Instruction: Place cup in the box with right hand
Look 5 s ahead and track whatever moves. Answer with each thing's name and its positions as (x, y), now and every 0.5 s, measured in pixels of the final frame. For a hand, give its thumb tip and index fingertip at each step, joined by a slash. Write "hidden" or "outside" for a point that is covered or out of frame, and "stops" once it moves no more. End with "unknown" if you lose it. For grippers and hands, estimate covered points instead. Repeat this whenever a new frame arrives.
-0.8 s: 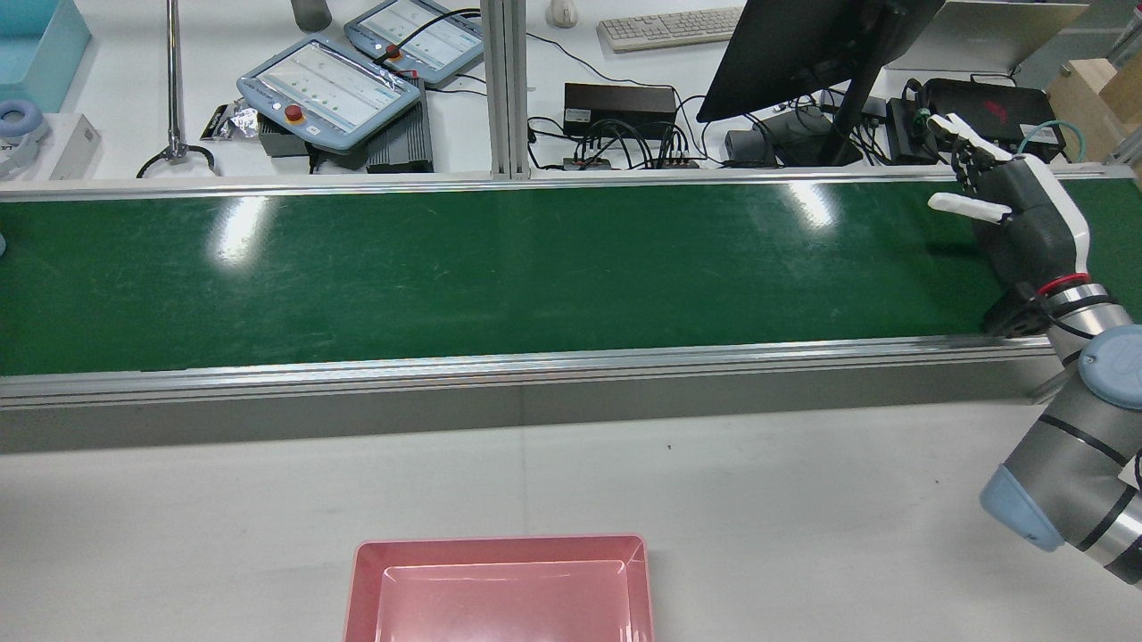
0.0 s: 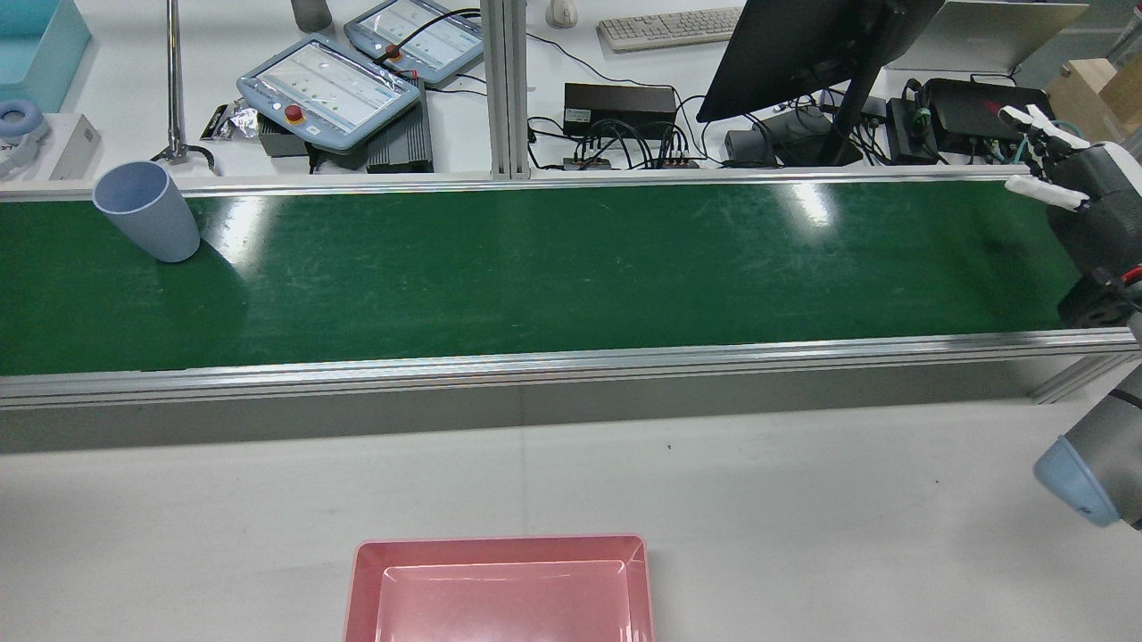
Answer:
blue plastic cup: (148, 210) (258, 208) (360, 205) (396, 203) (536, 199) (641, 198) (755, 195) (862, 193) (930, 192) (958, 186) (962, 177)
right robot hand: (1006, 182)/(1003, 109) (996, 188)/(986, 120) (987, 195)/(970, 130) (985, 195)/(967, 129) (987, 189)/(962, 120) (976, 192)/(955, 124) (961, 199)/(943, 130) (947, 209)/(928, 140) (949, 202)/(925, 143) (949, 188)/(924, 148) (946, 171)/(920, 157)

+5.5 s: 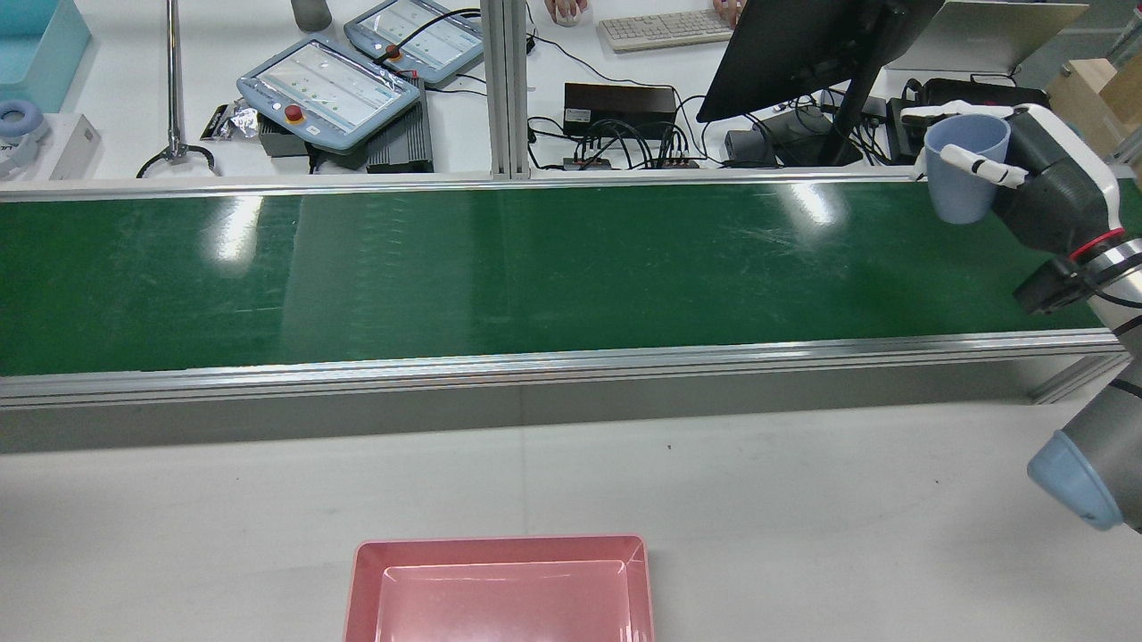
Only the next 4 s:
blue plastic cup: (965, 168) (809, 299) (653, 430) (512, 548) (473, 576) (418, 640) hidden hidden hidden
right robot hand: (942, 153)/(915, 166) (780, 314)/(748, 286) (619, 475)/(581, 406) (481, 620)/(433, 505) (508, 637)/(430, 453) (548, 582)/(490, 406) (809, 345)/(742, 226) (997, 175)/(924, 96) outside
human hand on the left: (585, 7)/(573, 20) (585, 7)/(573, 19) (585, 7)/(573, 18) (585, 7)/(573, 18) (583, 7)/(571, 18) (579, 9)/(567, 21) (558, 19)/(546, 37) (542, 27)/(532, 49) (541, 27)/(532, 50)
human hand on the right: (716, 7)/(730, 23) (694, 7)/(707, 24) (673, 7)/(684, 24) (659, 6)/(668, 23) (692, 2)/(701, 7) (707, 2)/(716, 5) stops

